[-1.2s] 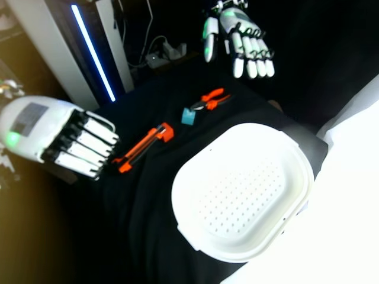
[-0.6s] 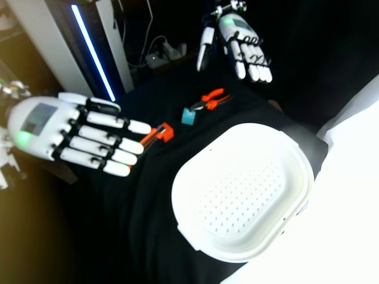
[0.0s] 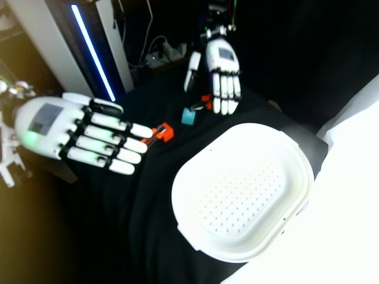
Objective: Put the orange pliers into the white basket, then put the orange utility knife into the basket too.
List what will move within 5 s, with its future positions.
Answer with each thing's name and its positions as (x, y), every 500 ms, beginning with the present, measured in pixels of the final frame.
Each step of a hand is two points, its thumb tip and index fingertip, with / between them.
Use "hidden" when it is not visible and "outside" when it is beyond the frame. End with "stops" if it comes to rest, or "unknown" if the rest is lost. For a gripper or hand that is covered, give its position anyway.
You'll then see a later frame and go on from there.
orange pliers: (210, 101) (211, 100) (212, 91) (218, 76) (234, 111) (236, 150) (238, 167) stops
orange and black utility knife: (139, 149) (139, 149) (139, 149) (139, 149) (139, 149) (139, 149) (139, 149) (139, 149) (138, 149) (135, 145) (126, 122)
white basket: (242, 193) (240, 188) stops
left robot hand: (123, 111)/(152, 133) (123, 115)/(152, 136) (123, 118)/(153, 134) (123, 118)/(153, 137) (125, 118)/(156, 134) (126, 119)/(156, 137) (125, 120)/(155, 137) (130, 122)/(160, 137) (138, 129)/(163, 139) (144, 129)/(163, 135) (137, 98)/(158, 99)
right robot hand: (187, 91)/(217, 112) (200, 105)/(212, 118) (191, 93)/(205, 100) (196, 68)/(213, 82) (211, 110)/(229, 122) (211, 152)/(235, 162) (201, 140)/(252, 178) (217, 95)/(265, 113) (219, 78)/(263, 87) (218, 70)/(259, 75) (220, 69)/(262, 73)

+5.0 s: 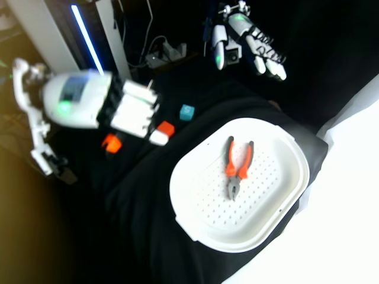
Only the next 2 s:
orange and black utility knife: (126, 122) (161, 153) (197, 184) (201, 184) (201, 184)
left robot hand: (137, 98)/(158, 99) (174, 126)/(195, 132) (211, 154)/(232, 164) (216, 136)/(249, 144) (153, 89)/(198, 91)
right robot hand: (220, 69)/(262, 73) (219, 71)/(261, 76) (218, 73)/(260, 80) (220, 73)/(264, 78) (225, 64)/(275, 60)

